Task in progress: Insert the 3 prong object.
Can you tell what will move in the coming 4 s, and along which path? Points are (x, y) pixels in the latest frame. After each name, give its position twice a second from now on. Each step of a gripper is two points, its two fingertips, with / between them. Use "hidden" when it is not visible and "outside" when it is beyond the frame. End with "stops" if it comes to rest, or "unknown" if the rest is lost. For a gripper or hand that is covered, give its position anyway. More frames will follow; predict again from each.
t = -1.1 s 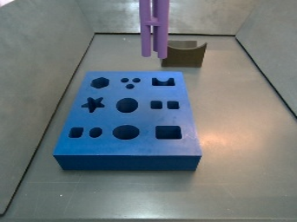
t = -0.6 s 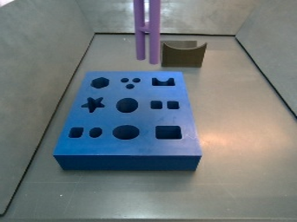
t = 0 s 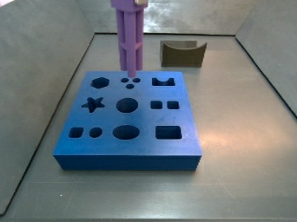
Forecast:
purple three-prong peg: (130, 27) (134, 36) (132, 42) (128, 43) (127, 43) (129, 44) (129, 43) (128, 47) (125, 54)
robot gripper: (142, 3)/(116, 0) (143, 24)/(120, 12) (141, 32)/(120, 20) (135, 33)/(115, 21) (134, 34)/(114, 22) (136, 33)/(115, 22) (136, 32)/(115, 22) (134, 37)/(114, 26) (131, 45)/(111, 33)

